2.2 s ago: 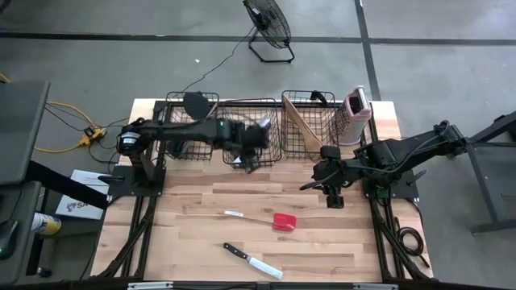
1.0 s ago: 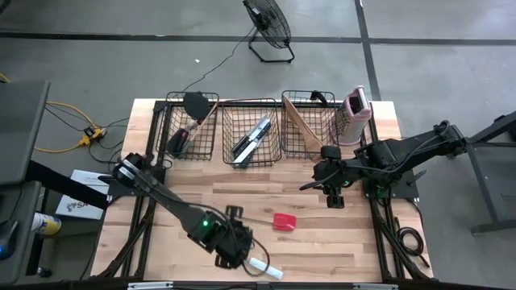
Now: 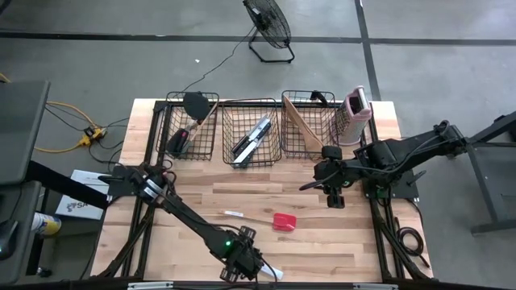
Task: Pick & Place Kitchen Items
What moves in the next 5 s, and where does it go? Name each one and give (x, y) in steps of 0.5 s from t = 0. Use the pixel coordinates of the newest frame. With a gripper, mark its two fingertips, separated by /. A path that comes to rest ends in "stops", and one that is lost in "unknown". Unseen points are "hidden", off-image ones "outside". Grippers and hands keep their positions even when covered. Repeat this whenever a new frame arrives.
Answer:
black-handled knife: (253, 260) (254, 259) (256, 255) (261, 231) (269, 184) (267, 143) (258, 132) (254, 136) stops
robot's left gripper: (247, 249)/(242, 263) (244, 249)/(240, 257) (242, 252)/(241, 256) (248, 225)/(248, 230) (255, 185)/(256, 189) (253, 143)/(255, 146) (248, 132)/(251, 134) (241, 137)/(244, 139) (244, 142)/(247, 144) (245, 142)/(249, 146) (245, 137)/(249, 142)

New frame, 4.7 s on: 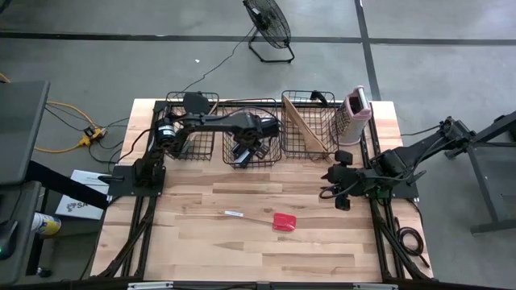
red spatula with wooden handle: (259, 218) (259, 218) (259, 218) (259, 218) (259, 218) (259, 218) (259, 218) (257, 218) (255, 218) (244, 196) (225, 158)
robot's left gripper: (244, 141)/(250, 146) (245, 142)/(248, 147) (254, 166)/(254, 172) (262, 194)/(262, 202) (257, 205)/(255, 218) (248, 209)/(247, 222) (250, 210)/(249, 223) (246, 215)/(245, 220) (246, 218)/(246, 221) (243, 205)/(243, 208) (218, 156)/(220, 159)

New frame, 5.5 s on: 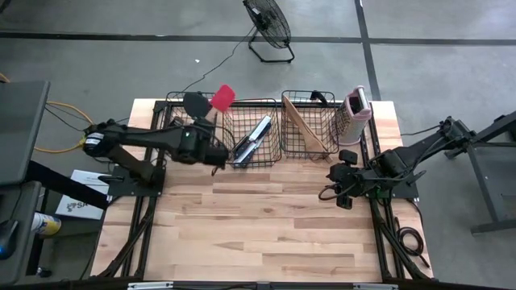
red spatula with wooden handle: (206, 120) (192, 121) (193, 122) (195, 121) (192, 121) (192, 124) (194, 126) (197, 127) stops
robot's left gripper: (200, 126)/(202, 128) (189, 126)/(191, 127) (191, 126)/(193, 128) (188, 121)/(190, 123) (185, 122)/(187, 124) (184, 123)/(193, 130) (203, 129)/(212, 137) (226, 141)/(232, 152) (226, 154)/(230, 167) (219, 160)/(220, 173) (206, 160)/(206, 173)
robot's right gripper: (325, 186)/(326, 178) (327, 182)/(328, 173) (334, 183)/(333, 175) (336, 182)/(335, 175) (336, 183)/(335, 175) (336, 183)/(335, 175) (336, 183)/(335, 175) (335, 181)/(334, 173) (329, 195)/(326, 187) (329, 195)/(325, 188) (327, 189)/(323, 182)

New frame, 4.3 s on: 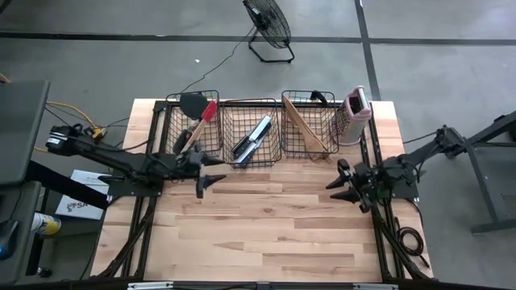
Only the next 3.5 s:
robot's left gripper: (225, 161)/(227, 174) (210, 160)/(209, 173) (203, 160)/(203, 174) (203, 160)/(203, 174) (203, 159)/(203, 172) (203, 156)/(204, 169) stops
robot's right gripper: (330, 196)/(326, 189) (328, 192)/(324, 185) (328, 190)/(323, 183) (324, 183)/(321, 175) (321, 182)/(319, 175) (319, 181)/(317, 174) stops

